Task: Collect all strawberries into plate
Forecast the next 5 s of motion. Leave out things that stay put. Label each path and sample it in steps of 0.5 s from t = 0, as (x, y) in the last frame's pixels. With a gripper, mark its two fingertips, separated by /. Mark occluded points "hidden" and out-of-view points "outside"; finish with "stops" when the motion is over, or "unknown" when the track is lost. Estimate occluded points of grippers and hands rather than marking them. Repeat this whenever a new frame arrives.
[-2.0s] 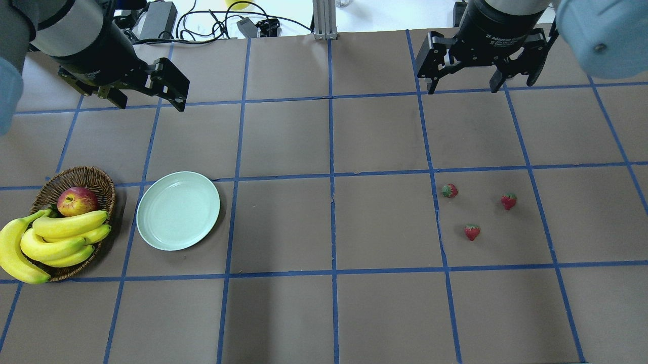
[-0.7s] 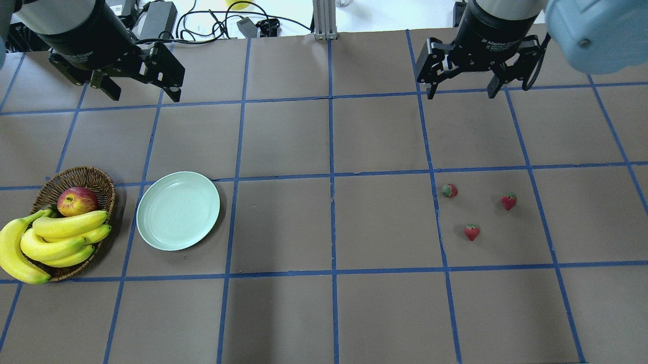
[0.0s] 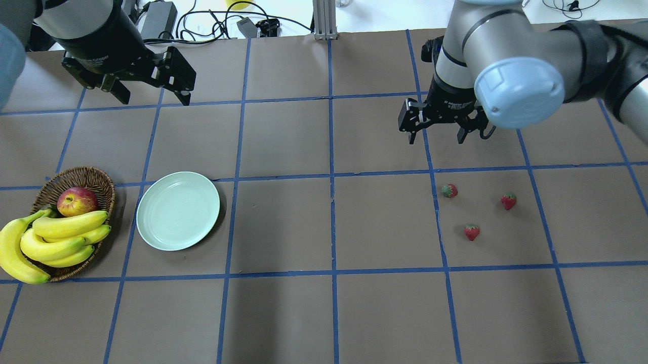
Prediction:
red strawberry: (450, 190) (450, 190) (450, 190) (451, 189) (436, 187) (392, 187) (345, 184) (317, 185) (316, 196) stops
robot's left gripper: (131, 100)/(187, 100) (132, 101)/(187, 101) (133, 102)/(188, 102) (133, 103)/(188, 103) (133, 103)/(188, 103) (131, 102)/(187, 103) (130, 102)/(185, 103) (129, 102)/(185, 103) (135, 107)/(190, 106) (166, 117)/(217, 109) (239, 143)/(282, 133)
robot's right gripper: (413, 140)/(458, 140) (416, 174)/(454, 172) (432, 187)/(467, 184) (437, 197)/(462, 195) (435, 185)/(450, 185) (384, 189)/(399, 192) (330, 186)/(344, 191) (308, 185)/(326, 192) (309, 180)/(344, 190) (369, 167)/(407, 172) (433, 185)/(472, 183)

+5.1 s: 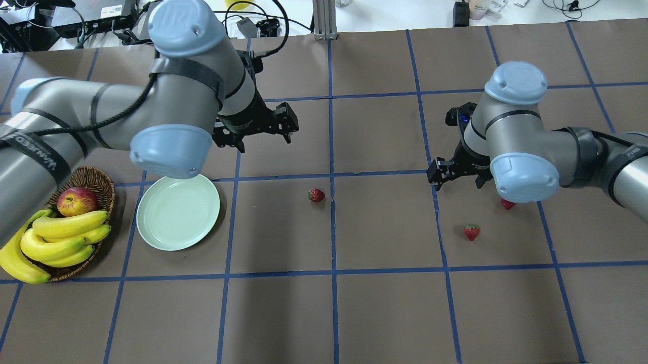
red strawberry: (316, 196) (316, 196) (316, 196) (316, 196) (317, 196) (315, 186) (266, 155) (205, 162) (189, 172) (200, 187) (199, 194)
red strawberry: (472, 233) (472, 233) (471, 232) (470, 231) (468, 227) (425, 217) (374, 211) (325, 203) (309, 201) stops
robot's left gripper: (244, 147)/(286, 138) (276, 178)/(312, 170) (293, 190)/(325, 183) (302, 193)/(334, 187) (307, 196)/(331, 192) (310, 188)/(325, 186) (262, 153)/(277, 153) (200, 154)/(215, 154) (174, 183)/(188, 184) (172, 189)/(191, 190) (180, 169)/(216, 170)
robot's right gripper: (436, 188)/(475, 186) (448, 225)/(484, 220) (453, 233)/(484, 229) (461, 236)/(474, 235) (455, 227)/(468, 226) (416, 218)/(429, 219) (364, 211)/(376, 215) (312, 200)/(324, 205) (300, 198)/(318, 206) (324, 176)/(360, 183) (400, 169)/(438, 169)

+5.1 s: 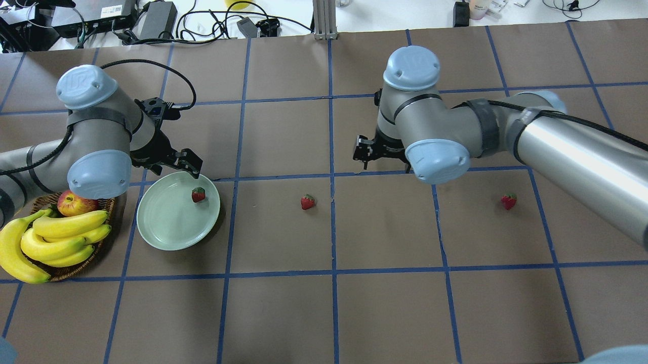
red strawberry: (308, 202) (308, 202) (307, 203) (306, 204) (306, 202) (307, 196) (274, 168) (228, 173) (178, 185) (175, 193) (180, 200)
red strawberry: (508, 201) (508, 201) (508, 202) (507, 203) (503, 203) (496, 203) (426, 209) (366, 208) (310, 206) (303, 206) (303, 207)
robot's left gripper: (187, 170)/(223, 169) (256, 186)/(294, 182) (285, 198)/(321, 199) (294, 205)/(326, 207) (303, 207)/(321, 208) (306, 201)/(318, 202) (278, 172)/(290, 173) (205, 161)/(218, 162) (174, 189)/(186, 190) (161, 187)/(189, 190) (196, 169)/(233, 168)
robot's right gripper: (409, 170)/(447, 169) (481, 182)/(518, 176) (488, 194)/(524, 191) (486, 206)/(517, 202) (499, 205)/(511, 204) (487, 205)/(499, 204) (421, 210)/(434, 211) (338, 198)/(350, 202) (298, 203)/(310, 207) (292, 195)/(324, 205) (366, 150)/(408, 157)

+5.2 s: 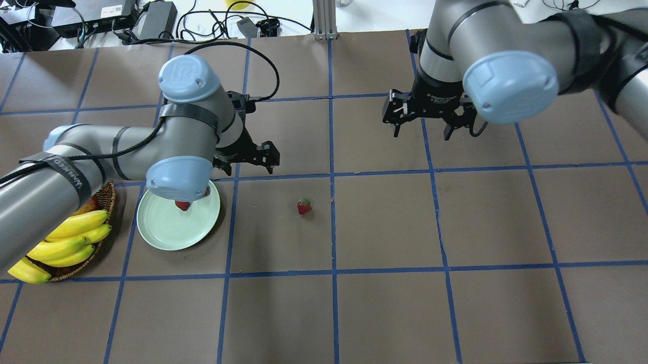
red strawberry: (304, 207) (304, 207) (304, 207) (304, 205) (283, 187) (227, 161) (176, 168) (162, 189) (159, 203) (153, 220) (153, 220)
robot's left gripper: (228, 172)/(266, 170) (284, 195)/(320, 193) (292, 206)/(322, 205) (301, 207)/(314, 206) (288, 185)/(300, 185) (221, 158)/(234, 158) (171, 171)/(184, 172) (162, 191)/(174, 192) (153, 187)/(176, 188) (138, 148)/(176, 150) (163, 102)/(210, 105)
robot's right gripper: (394, 135)/(440, 139) (424, 92)/(480, 92) (429, 81)/(488, 79) (431, 80)/(490, 78) (430, 80)/(488, 78) (432, 81)/(490, 77) (432, 81)/(491, 78) (432, 82)/(491, 78) (432, 81)/(491, 78) (431, 82)/(490, 78) (441, 83)/(498, 81)

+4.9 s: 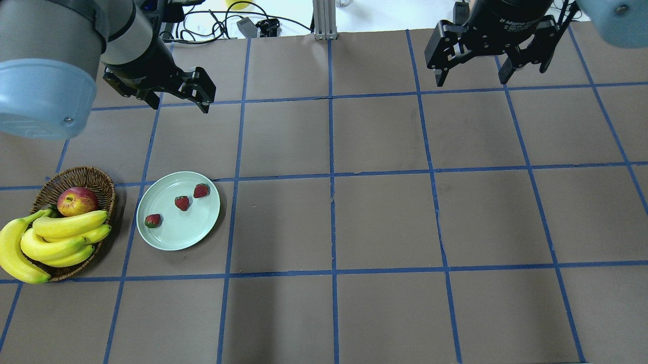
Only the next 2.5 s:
robot's left gripper: (159, 107)/(205, 109) (149, 86)/(200, 90) (118, 83)/(171, 84) (118, 89)/(173, 87) stops

